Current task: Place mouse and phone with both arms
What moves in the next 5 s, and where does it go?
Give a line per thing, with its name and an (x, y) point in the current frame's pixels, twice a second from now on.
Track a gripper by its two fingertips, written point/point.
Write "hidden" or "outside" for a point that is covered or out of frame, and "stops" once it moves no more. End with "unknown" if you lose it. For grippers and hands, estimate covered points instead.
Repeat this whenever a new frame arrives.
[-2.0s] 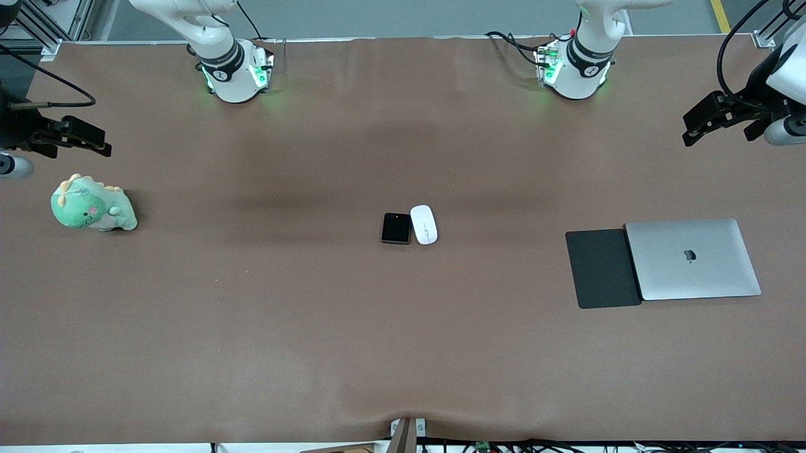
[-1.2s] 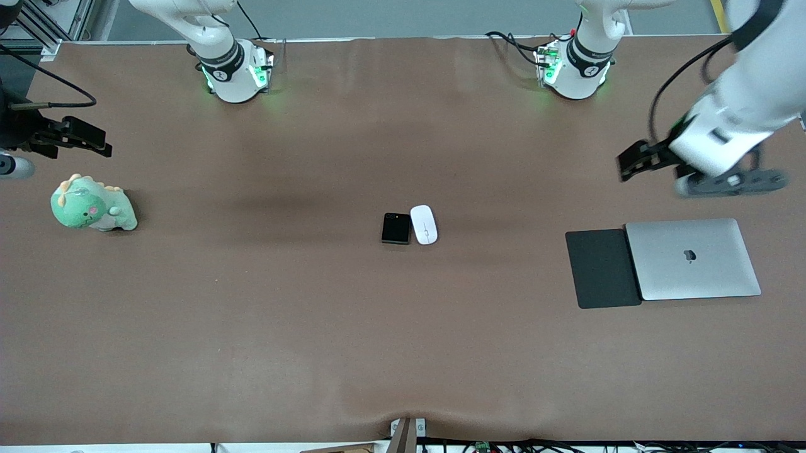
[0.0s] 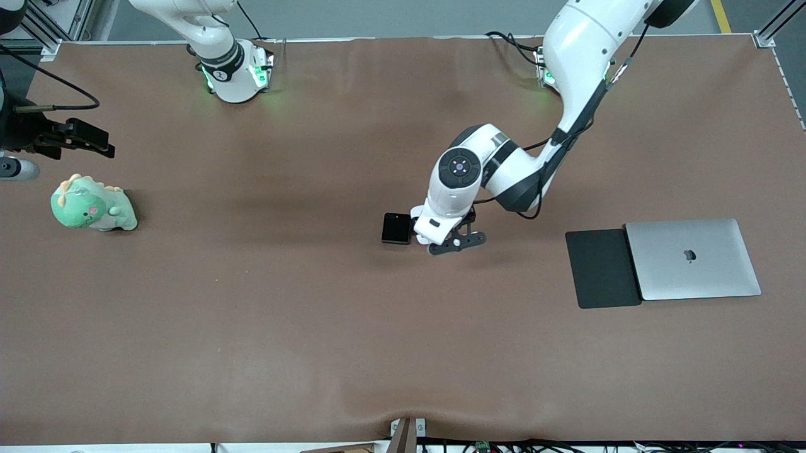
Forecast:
white computer mouse: (424, 224) hidden hidden hidden hidden hidden hidden (603, 258) (603, 262) stops
robot's left gripper: (422, 234)/(455, 226) (414, 233)/(442, 227) (413, 233)/(439, 227) (412, 231)/(436, 226) (415, 233)/(435, 229) (453, 252)/(475, 249) (538, 266)/(562, 264) (594, 266)/(617, 265) (598, 271)/(619, 269) (593, 275)/(613, 273) (593, 275)/(614, 274)
robot's right gripper: (63, 155)/(113, 153) (63, 155)/(113, 153) (64, 155)/(113, 153) (64, 155)/(113, 153) (66, 156)/(115, 154) (115, 174)/(163, 167) (194, 200)/(239, 194) (265, 205)/(307, 202) (321, 225)/(359, 225) (361, 232)/(396, 237) (374, 231)/(406, 236)

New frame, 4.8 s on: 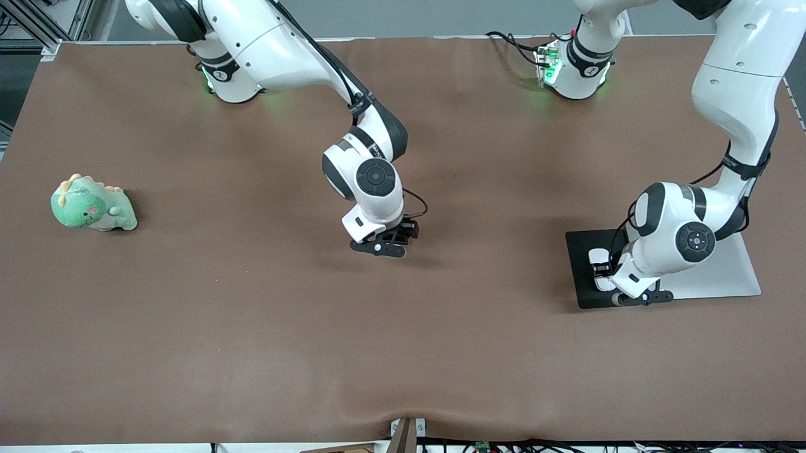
small black phone: (397, 228) (397, 228) (397, 228) (397, 228) (393, 231) (331, 240) (246, 242) (172, 241) (145, 240) (150, 240) (155, 241)
robot's left gripper: (593, 275)/(613, 274) (593, 276)/(619, 273) (604, 279)/(640, 276) (655, 255)/(702, 250) (694, 211)/(750, 202) (704, 174)/(765, 164) (689, 157)/(748, 148) (687, 151)/(745, 142) (684, 153)/(742, 144) (681, 156)/(738, 149) (681, 156)/(739, 149)
robot's right gripper: (373, 232)/(406, 237) (380, 233)/(411, 238) (383, 232)/(414, 237) (386, 232)/(412, 236) (375, 234)/(401, 240) (311, 241)/(341, 250) (218, 247)/(249, 254) (154, 245)/(183, 249) (123, 243)/(150, 244) (138, 246)/(163, 247) (141, 245)/(167, 246)

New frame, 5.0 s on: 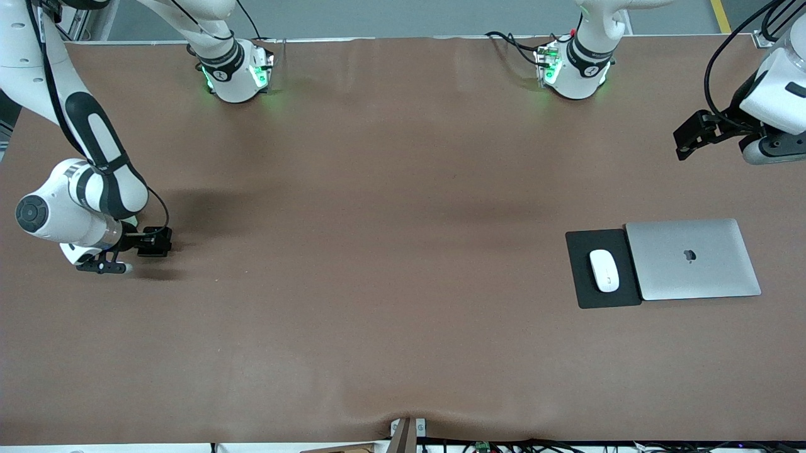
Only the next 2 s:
robot's right gripper: (140, 244)/(167, 246) (123, 246)/(155, 247) (111, 236)/(148, 235) (83, 193)/(126, 191) (69, 152)/(118, 151)

